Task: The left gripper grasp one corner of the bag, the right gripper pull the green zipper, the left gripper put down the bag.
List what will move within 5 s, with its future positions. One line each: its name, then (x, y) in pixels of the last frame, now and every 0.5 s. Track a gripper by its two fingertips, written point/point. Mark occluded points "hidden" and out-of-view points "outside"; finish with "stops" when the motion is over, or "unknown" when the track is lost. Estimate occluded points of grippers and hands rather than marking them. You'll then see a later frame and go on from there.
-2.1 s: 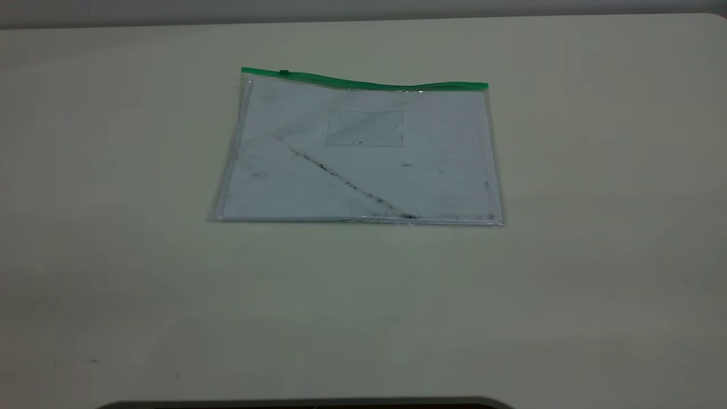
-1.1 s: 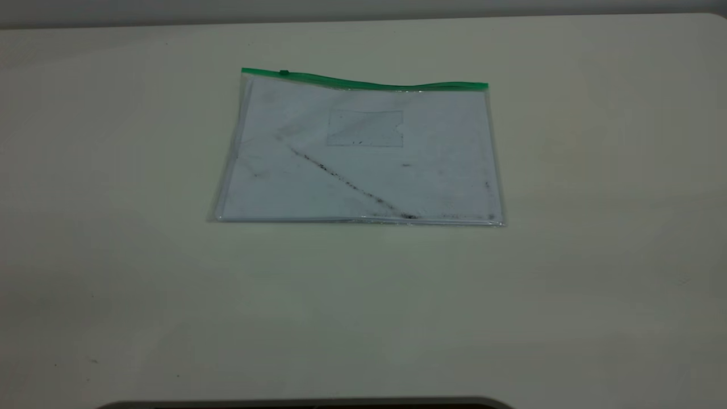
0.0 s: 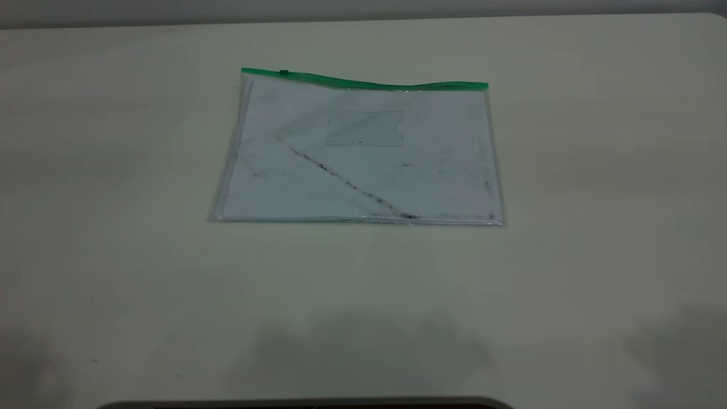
clear bag with green zipper: (362, 151) (362, 151) (362, 151) (362, 151) (362, 151) (361, 146) (368, 158) (380, 182) (390, 201) (394, 206) (398, 209)
robot's left gripper: outside outside/(2, 8) (94, 45)/(139, 47) (217, 71)/(246, 69) (249, 93)/(273, 87) (266, 80)/(276, 77) (309, 60)/(310, 61) (326, 93)/(326, 95) (338, 90)/(337, 92) (349, 90)/(348, 93) (350, 90)/(349, 92)
robot's right gripper: outside outside outside (505, 7)/(536, 4) (505, 5)/(536, 3) (504, 3)/outside outside (405, 51)/(417, 30) (369, 69)/(381, 46) (360, 72)/(372, 53) (361, 68)/(371, 54)

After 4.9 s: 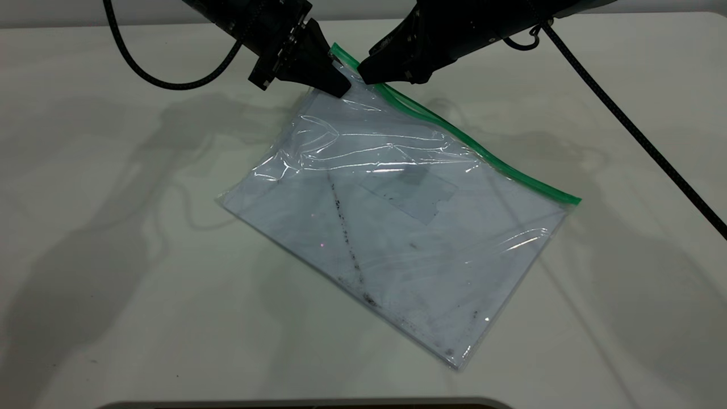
clear bag with green zipper: (398, 209) (400, 209) (399, 202) (390, 177) (380, 145) (388, 133) (384, 133) (379, 134) (375, 134) (371, 135) (401, 183)
robot's left gripper: (350, 90)/(349, 93) (354, 85)/(353, 88) (354, 85)/(353, 87) (340, 50)/(339, 52) (335, 35)/(335, 37) (340, 21)/(340, 23) (336, 19)/(336, 22) (335, 19)/(335, 21) (332, 17)/(333, 20) (318, 31)/(318, 33) (343, 99)/(348, 107)
robot's right gripper: (360, 69)/(371, 53) (363, 73)/(373, 58) (369, 76)/(370, 75) (395, 76)/(396, 74) (457, 107)/(458, 105) (514, 120)/(515, 119) (530, 136)/(531, 135) (547, 147)/(548, 146) (556, 129)/(557, 128) (529, 98)/(539, 84) outside

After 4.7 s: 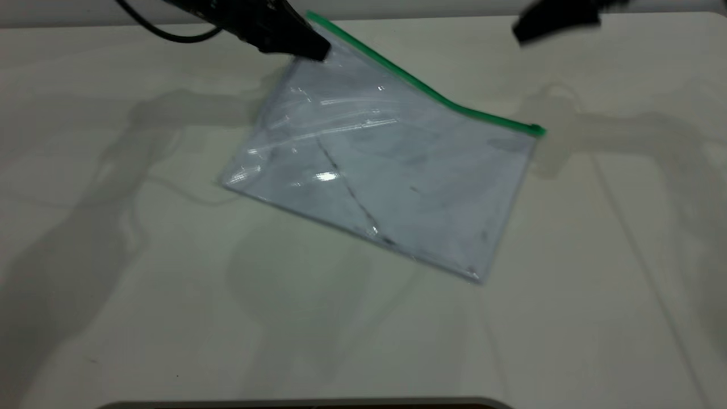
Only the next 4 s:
clear bag with green zipper: (379, 156) (419, 204) stops
robot's left gripper: (328, 53)/(329, 55) (313, 62)/(325, 71) outside outside outside outside outside outside outside
robot's right gripper: (516, 33)/(522, 22) outside outside outside outside outside outside outside outside

